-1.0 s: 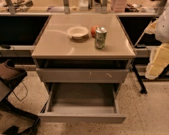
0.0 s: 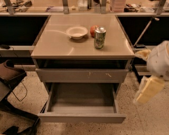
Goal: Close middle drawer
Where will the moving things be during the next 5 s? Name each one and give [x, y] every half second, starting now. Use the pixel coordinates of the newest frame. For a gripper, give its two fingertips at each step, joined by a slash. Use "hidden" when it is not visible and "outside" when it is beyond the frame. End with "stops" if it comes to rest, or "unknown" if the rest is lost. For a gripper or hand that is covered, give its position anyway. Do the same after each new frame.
gray drawer: [82, 102] [82, 102] [82, 102] [82, 102] [82, 102] [82, 102] [82, 102] [82, 102] [82, 102] [83, 98] [83, 94]
robot gripper: [135, 54]/[136, 103] [128, 83]/[127, 119] [120, 112]/[118, 134] [118, 123]/[113, 134] [112, 133]/[106, 134] outside outside outside [107, 121]/[100, 134] [107, 116]/[98, 131] [109, 112]/[99, 126]

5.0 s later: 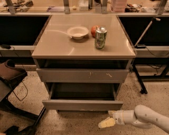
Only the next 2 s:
gray drawer: [83, 94] [83, 89] [83, 89] [83, 88] [82, 87]
robot gripper: [109, 112]/[99, 126] [110, 103]/[99, 113] [110, 103]/[99, 112] [111, 97]/[99, 103] [111, 94]/[100, 98]

